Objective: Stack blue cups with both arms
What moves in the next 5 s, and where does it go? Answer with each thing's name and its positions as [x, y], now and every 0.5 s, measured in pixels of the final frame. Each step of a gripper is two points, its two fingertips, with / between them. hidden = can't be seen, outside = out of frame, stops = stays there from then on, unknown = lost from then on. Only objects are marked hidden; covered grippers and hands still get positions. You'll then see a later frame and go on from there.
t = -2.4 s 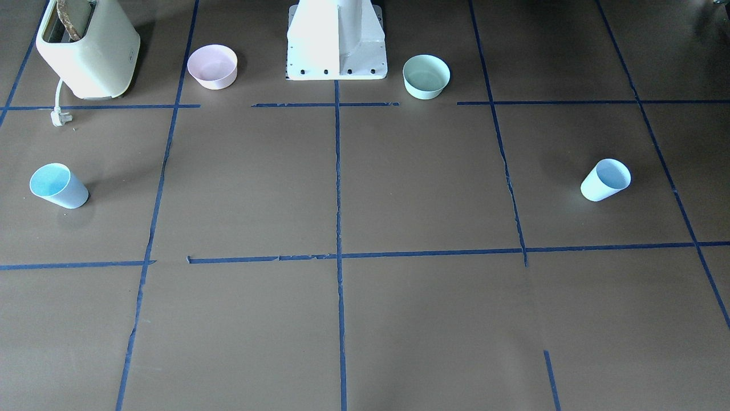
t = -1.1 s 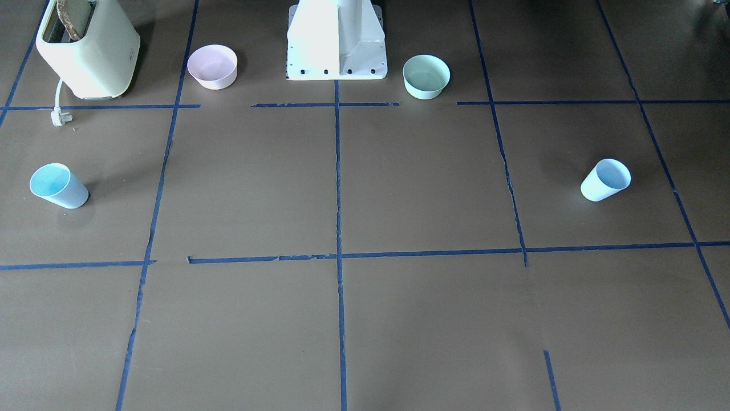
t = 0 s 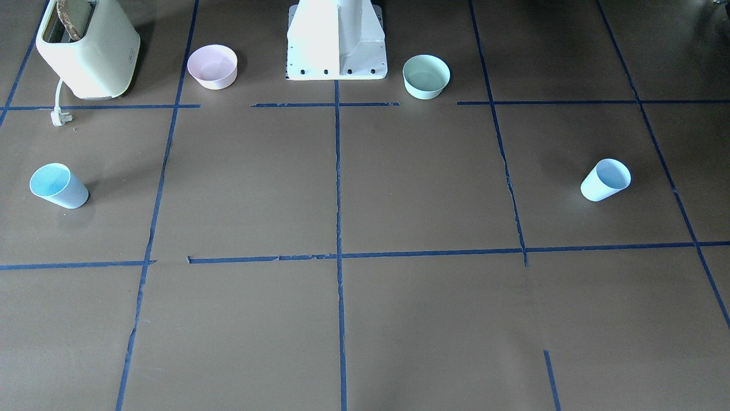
light blue cup: [605, 180] [605, 180] [605, 180] [603, 179] [593, 171] [583, 163] [490, 164] [394, 164] [342, 166] [341, 169] [340, 172]
robot's left gripper: outside [690, 151]/[651, 149] [648, 176]/[613, 176] [642, 178]/[607, 178] [621, 179]/[609, 179] [596, 165]/[595, 165] [499, 161]/[498, 161] [384, 154]/[382, 155] [350, 167]/[348, 167] [352, 170]/[351, 171] [358, 169]/[347, 171]

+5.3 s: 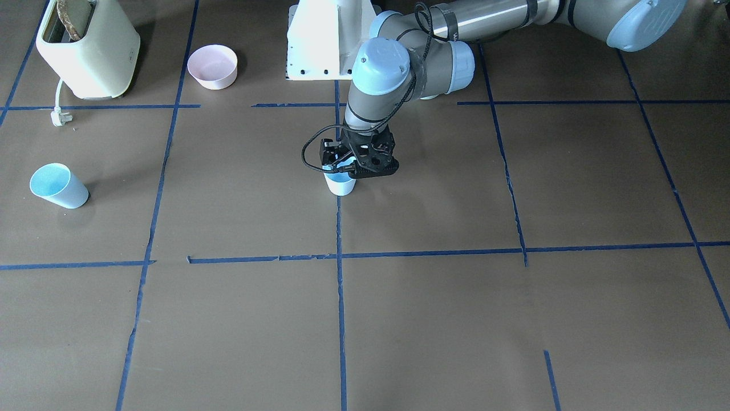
light blue cup: [59, 186] [59, 186] [59, 186] [59, 186] [59, 186] [59, 186] [59, 186] [64, 180] [83, 173] [168, 160] [253, 148]
robot's left gripper: [367, 166]/[336, 169] [392, 145]/[351, 149] [445, 115]/[402, 118] [473, 100]/[430, 103] [493, 93]/[449, 95] [495, 93]/[452, 94] [497, 91]/[454, 93] [499, 90]/[455, 92] [526, 88]/[482, 89] [591, 98]/[544, 98] [654, 112]/[603, 110]
robot's right gripper: outside outside outside outside [44, 178]/[6, 181] [59, 181]/[21, 183] [59, 189]/[28, 190] [54, 188]/[52, 188] [64, 178]/[63, 178] [129, 167]/[128, 167] [271, 141]/[270, 141]

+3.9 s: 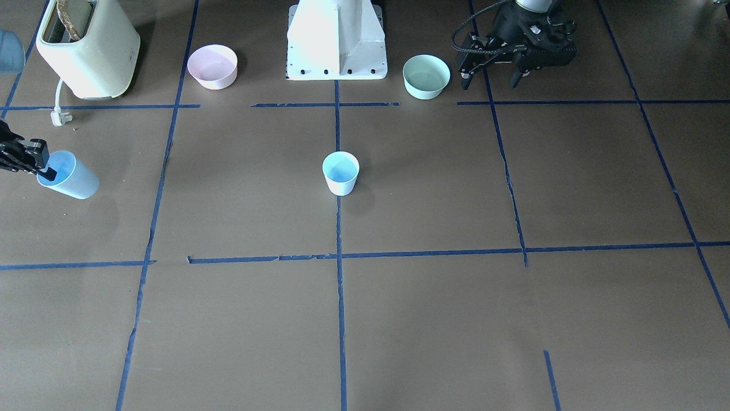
light blue cup: [68, 175] [153, 162] [238, 150] [322, 138] [337, 146] [344, 155] [342, 163] [341, 169] stops
robot's left gripper: [518, 87]/[474, 88] [578, 96]/[532, 97] [645, 108]/[595, 107] [687, 119]/[634, 117] [690, 120]/[637, 117] [691, 120]/[639, 117] [692, 119]/[640, 117] [704, 122]/[651, 119] outside/[719, 123] outside outside
robot's right gripper: [60, 179]/[59, 179] [109, 171]/[108, 172] [251, 144]/[249, 144] [323, 143]/[322, 143] [330, 148]/[329, 148] [335, 149]/[322, 149] [350, 141]/[306, 143] [300, 140]/[253, 145] [158, 159]/[104, 169] [12, 169]/outside outside

